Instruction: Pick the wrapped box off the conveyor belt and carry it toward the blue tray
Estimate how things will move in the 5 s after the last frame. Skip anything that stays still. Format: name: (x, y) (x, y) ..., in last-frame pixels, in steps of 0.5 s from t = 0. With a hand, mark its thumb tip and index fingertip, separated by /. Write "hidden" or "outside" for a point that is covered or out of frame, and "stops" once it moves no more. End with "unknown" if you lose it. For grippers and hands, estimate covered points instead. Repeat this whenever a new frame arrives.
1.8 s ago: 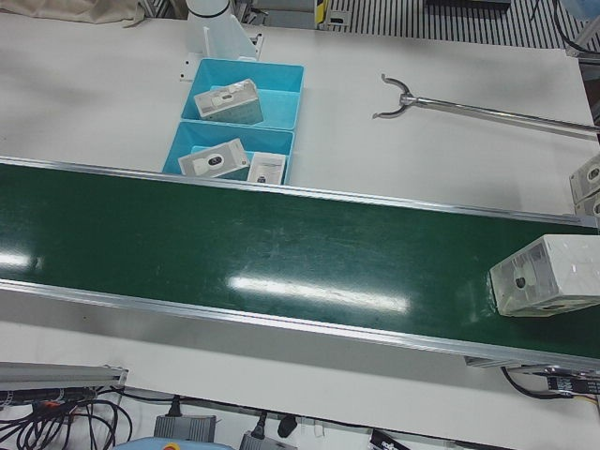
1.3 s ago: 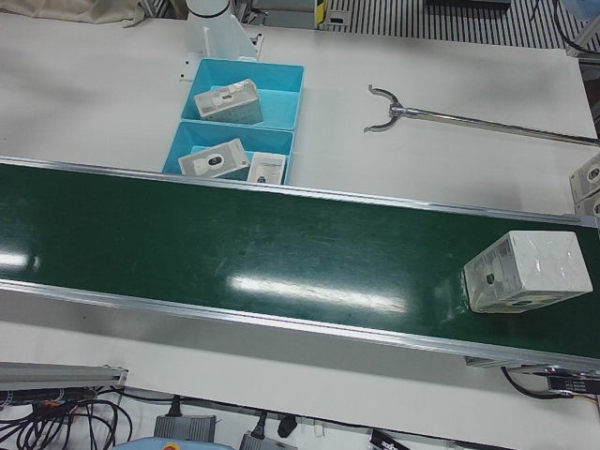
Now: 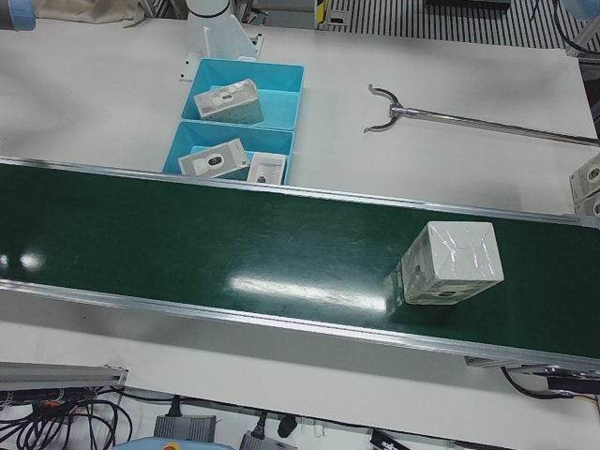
plastic-wrapped white box: (449, 263) (415, 259) (382, 255) (359, 252) (337, 249) (304, 246) (265, 241) (230, 237) (204, 234) (174, 231) (143, 228)

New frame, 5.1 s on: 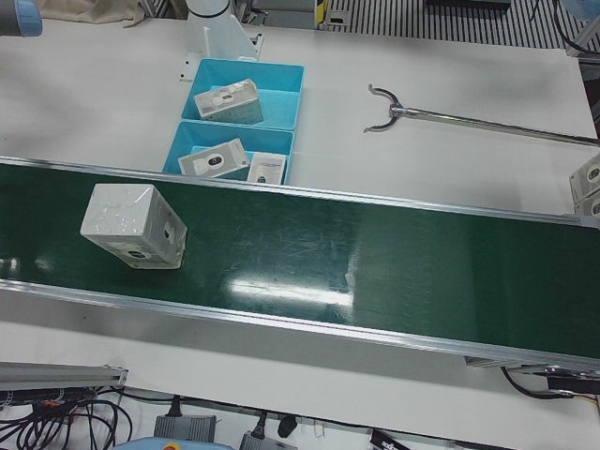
plastic-wrapped white box: (135, 227) (111, 224) (86, 221) (61, 218) (36, 215) (11, 211) (6, 210) (4, 208) (2, 206) (10, 178) (21, 149)

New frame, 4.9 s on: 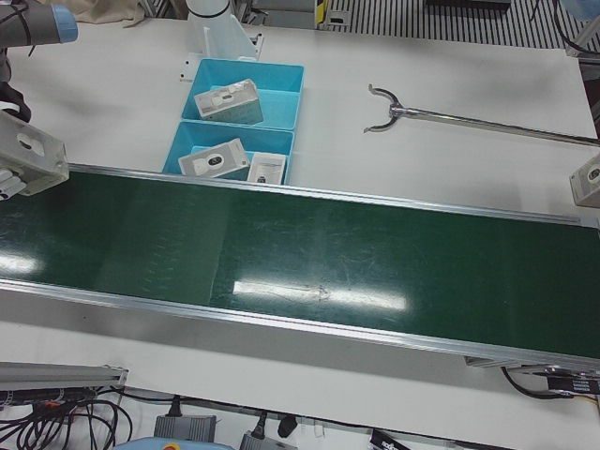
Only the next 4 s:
plastic-wrapped white box: (17, 152) (51, 131) (89, 111) (141, 94) (158, 88) (167, 93) (202, 105) (248, 120) (280, 130)
plastic-wrapped white box: hidden hidden (592, 294) (571, 285) (557, 282) (524, 278) (490, 273) (460, 270) (439, 268)
white five-fingered robot hand: (19, 112)/(9, 173) (59, 92)/(43, 153) (101, 72)/(82, 132) (152, 56)/(142, 109) (170, 52)/(161, 104) (182, 58)/(169, 104) (180, 63)/(163, 107) (169, 64)/(150, 111) (162, 65)/(142, 113)

